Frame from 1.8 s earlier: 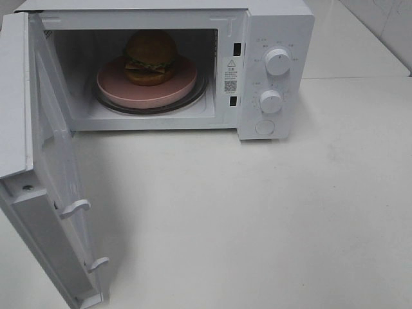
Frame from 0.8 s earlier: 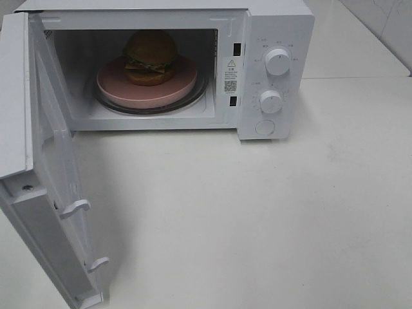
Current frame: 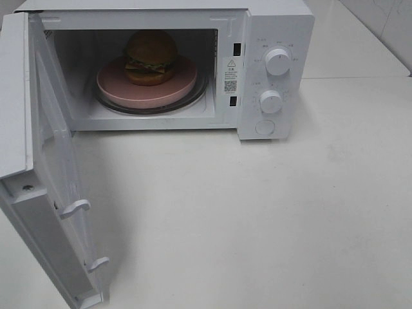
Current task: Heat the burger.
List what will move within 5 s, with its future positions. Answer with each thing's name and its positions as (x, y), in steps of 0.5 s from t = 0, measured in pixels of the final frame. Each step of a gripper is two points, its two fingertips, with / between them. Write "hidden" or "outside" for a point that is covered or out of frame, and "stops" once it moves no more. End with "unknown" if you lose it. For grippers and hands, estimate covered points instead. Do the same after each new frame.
white microwave door: (48, 156) (48, 156) (48, 156) (48, 156) (48, 156) (48, 156) (48, 156) (48, 156) (71, 145) (107, 119) (135, 80)
left gripper: outside outside outside outside outside outside outside outside outside (81, 125)/(77, 156) (129, 104)/(129, 133)

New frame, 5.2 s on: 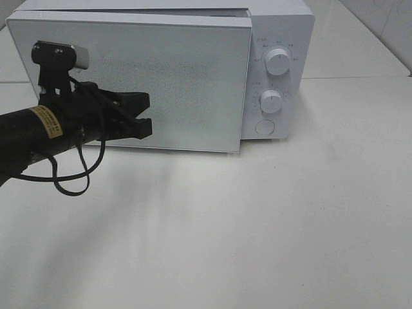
left gripper: (149, 100)/(151, 127) (181, 89)/(188, 114) (209, 79)/(219, 102) (229, 75)/(243, 95) (228, 85)/(249, 103) (222, 98)/(251, 115) (171, 153)/(213, 166) (94, 175)/(165, 205) (48, 164)/(124, 192) outside outside

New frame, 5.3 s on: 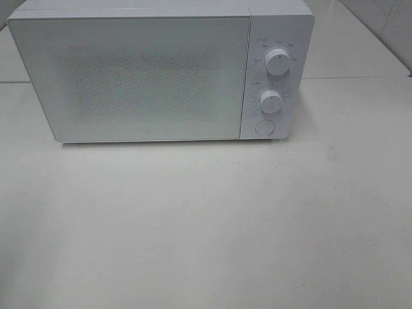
right gripper: outside outside outside outside outside outside outside outside outside (378, 54)/(411, 53) (384, 69)/(411, 69)

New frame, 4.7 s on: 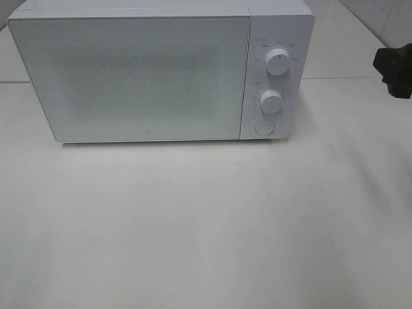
right gripper: (378, 54)/(411, 53) (389, 79)/(411, 80) (388, 91)/(411, 97) (365, 94)/(410, 106) (327, 114)/(395, 116) (285, 115)/(352, 115) (268, 106)/(332, 107) (252, 97)/(312, 99) (246, 95)/(303, 96) (246, 97)/(301, 97) (256, 97)/(287, 98)

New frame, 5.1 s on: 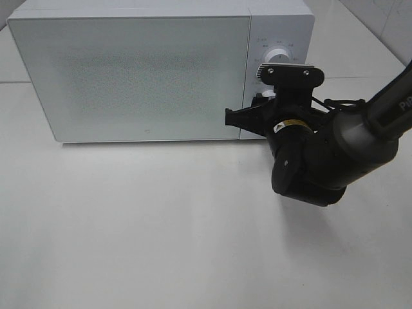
right gripper: (259, 97)/(283, 98) (260, 96)/(283, 101) (263, 92)/(281, 107) (269, 90)/(273, 111) (273, 89)/(268, 113) (274, 89)/(267, 113) (272, 88)/(267, 115) (266, 84)/(264, 125) (260, 79)/(262, 136) (234, 98)/(263, 152) (233, 122)/(271, 133)

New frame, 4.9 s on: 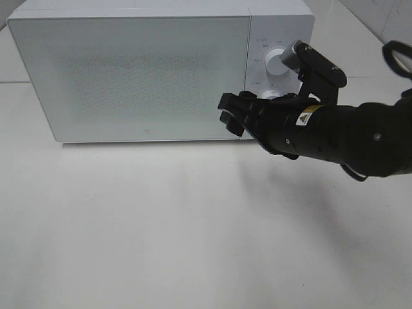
right gripper: (225, 119)/(274, 142) (264, 134)/(259, 97) outside outside outside outside outside outside outside outside outside

